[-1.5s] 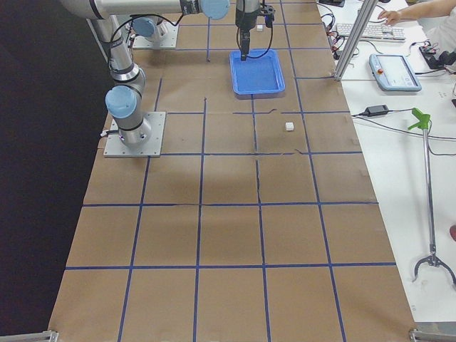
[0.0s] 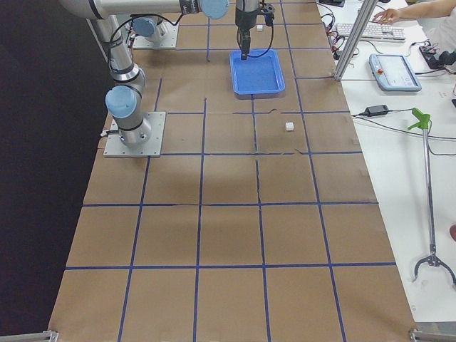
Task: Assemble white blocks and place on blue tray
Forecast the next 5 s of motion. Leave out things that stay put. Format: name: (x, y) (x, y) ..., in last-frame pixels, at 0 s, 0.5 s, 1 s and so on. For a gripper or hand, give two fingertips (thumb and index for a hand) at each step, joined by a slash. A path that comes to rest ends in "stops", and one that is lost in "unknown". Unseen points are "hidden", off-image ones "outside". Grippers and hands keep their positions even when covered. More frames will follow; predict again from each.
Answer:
white block: (260, 28) (260, 28) (260, 28) (260, 28) (260, 28) (261, 27) (262, 27) (263, 30) (261, 46) (258, 59) (253, 67)
robot's left gripper: outside outside outside (259, 12)/(259, 20) (259, 21)/(259, 29) (260, 25)/(259, 32) (261, 27)/(261, 30) (266, 28)/(263, 32) (265, 46)/(260, 48) (259, 60)/(253, 62) (255, 68)/(249, 69)
robot's right gripper: (242, 45)/(244, 60) (244, 49)/(253, 62) (247, 63)/(265, 73) (262, 83)/(284, 83) (281, 96)/(302, 94) (283, 113)/(302, 112) (282, 121)/(300, 120) (279, 126)/(297, 125) (281, 126)/(296, 125) (286, 125)/(293, 125) (290, 116)/(297, 115)

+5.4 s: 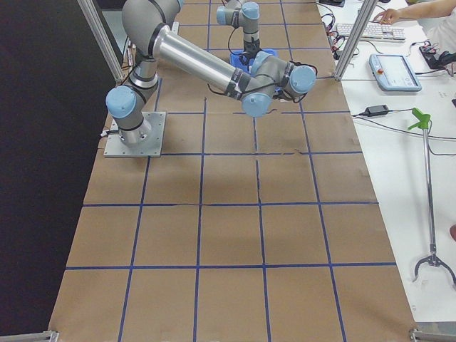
human hand: (380, 23)/(373, 20) (380, 23)/(373, 20) (380, 23)/(373, 20) (380, 23)/(373, 20) (380, 23)/(373, 20) (381, 21)/(374, 18) (383, 17)/(376, 15) stops
robot's left gripper: (254, 69)/(248, 70) (259, 65)/(245, 68) (258, 48)/(242, 51) (246, 12)/(229, 14) outside outside outside stops
robot's right gripper: (279, 98)/(287, 97) (256, 88)/(263, 88) (251, 87)/(259, 87) (252, 79)/(260, 80) (254, 70)/(261, 70) (250, 72)/(257, 72) stops

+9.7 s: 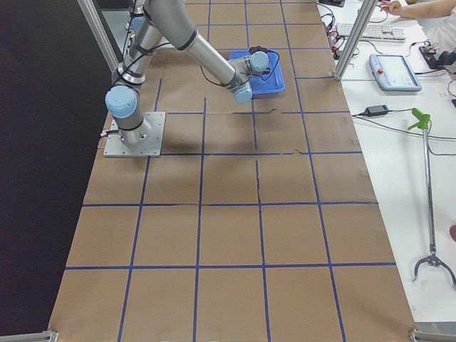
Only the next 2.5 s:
human hand: (384, 9)/(378, 5) (386, 10)/(380, 7) (387, 11)/(381, 9) (389, 12)/(383, 11) (390, 14)/(385, 13) (391, 16)/(387, 15)
robot's right gripper: (249, 72)/(261, 73) (258, 69)/(274, 70) (264, 68)/(281, 71) (262, 65)/(280, 72) (252, 62)/(263, 75) (244, 49)/(247, 62)

